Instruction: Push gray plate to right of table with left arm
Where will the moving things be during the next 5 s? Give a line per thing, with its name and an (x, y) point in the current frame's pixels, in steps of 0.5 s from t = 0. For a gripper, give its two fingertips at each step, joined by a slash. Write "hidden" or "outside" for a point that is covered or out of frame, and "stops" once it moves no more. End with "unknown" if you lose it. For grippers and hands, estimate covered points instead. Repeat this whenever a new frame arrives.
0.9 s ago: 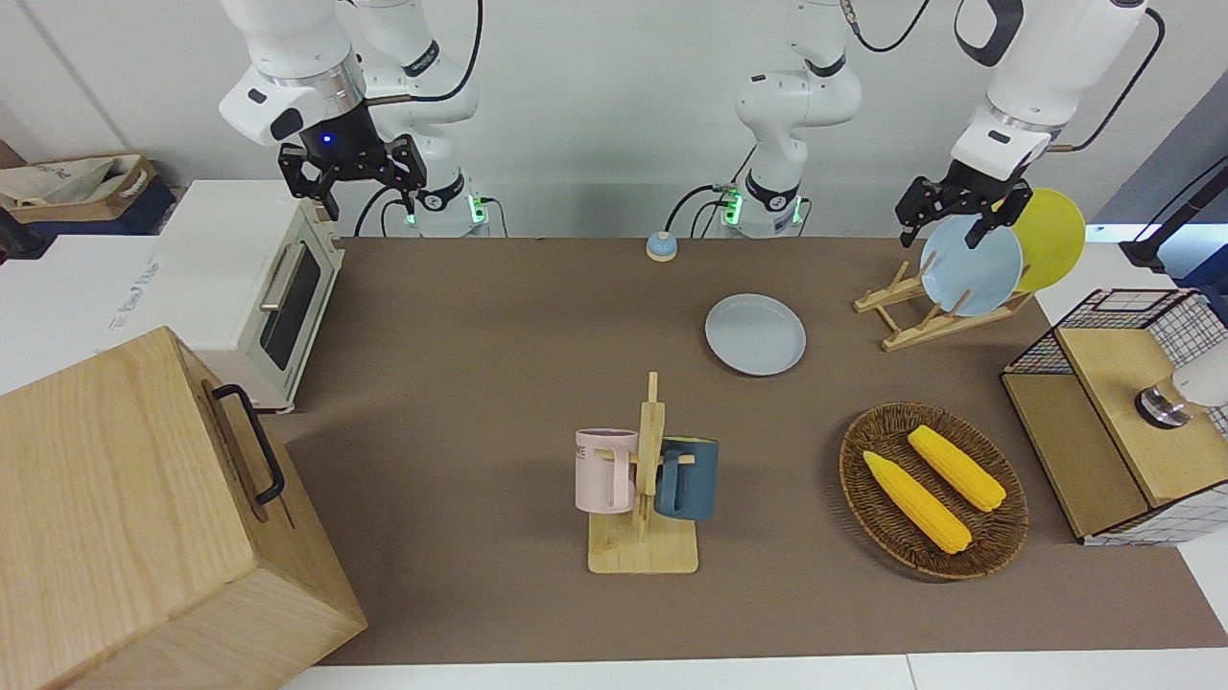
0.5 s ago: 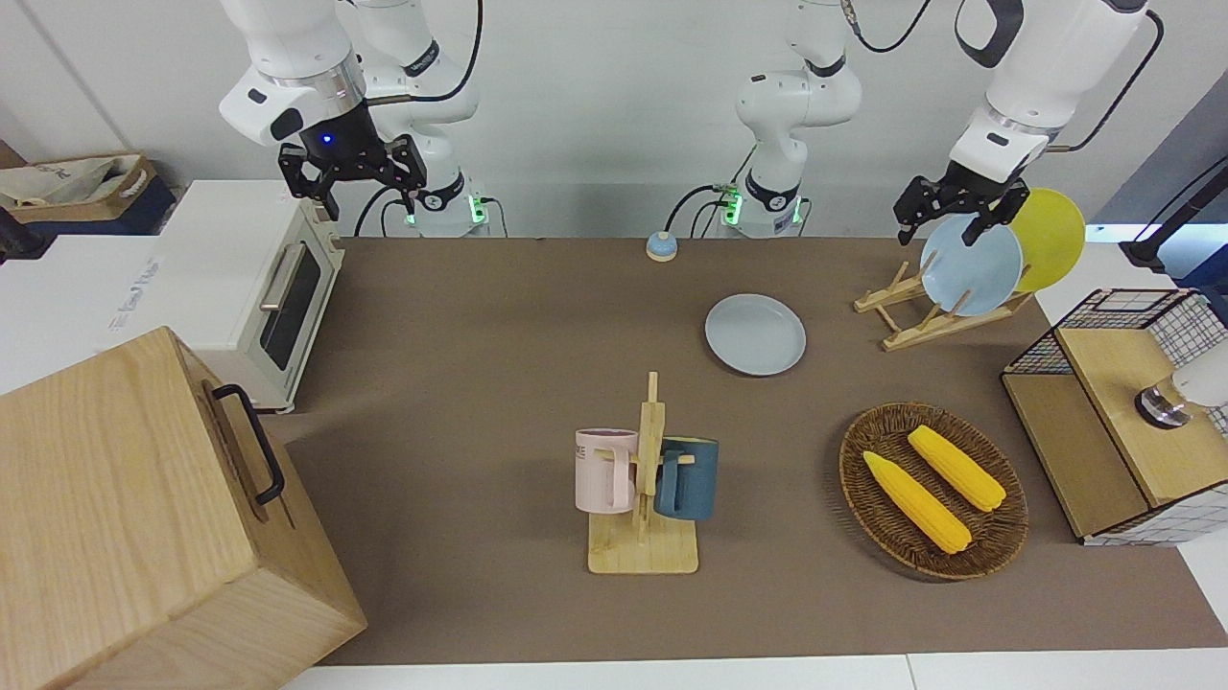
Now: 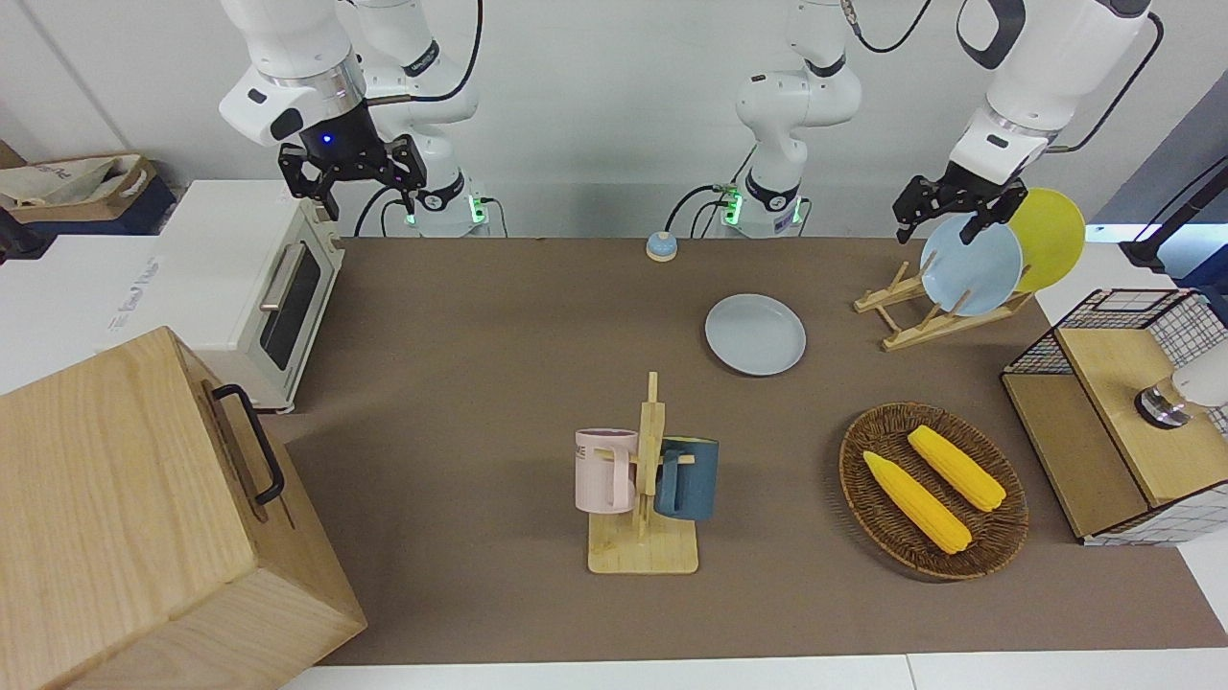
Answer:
gray plate: (754, 333) (754, 333) (754, 333) (754, 333) (754, 333) (754, 333) (754, 333) (753, 333) (748, 333) (716, 333) (656, 335)
robot's left gripper: (902, 239)/(960, 239) (890, 243)/(946, 245) (855, 262)/(908, 263) (815, 292)/(865, 291) (795, 308)/(841, 307) (777, 318)/(821, 318) (772, 328)/(812, 327) (783, 331)/(799, 331) (791, 331)/(792, 331) (760, 331)/(762, 331) (698, 331)/(699, 331)

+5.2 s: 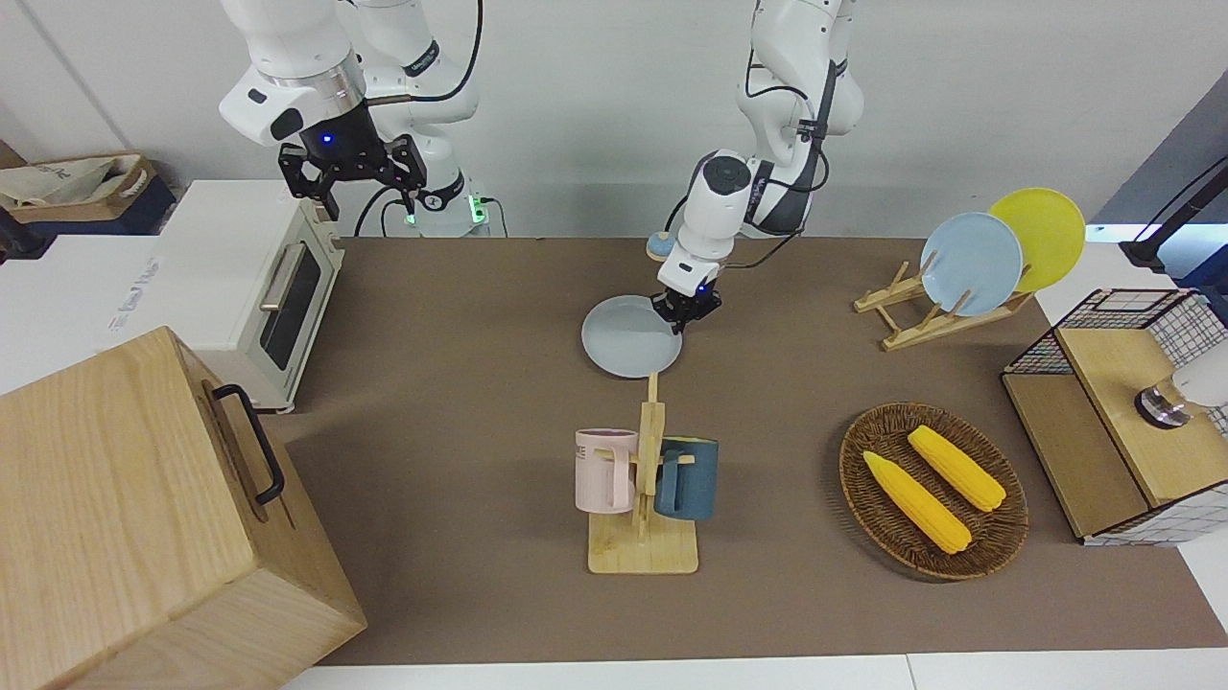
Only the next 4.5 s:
gray plate: (631, 335) (584, 336) (537, 337) (516, 338) stops
robot's left gripper: (676, 331)/(677, 331) (618, 330)/(620, 330) (580, 330)/(582, 330) (556, 330)/(558, 330) (551, 333)/(562, 332) (553, 337)/(592, 333) (603, 327)/(651, 323) (689, 311)/(739, 309) (769, 288)/(823, 289) (827, 271)/(884, 274)

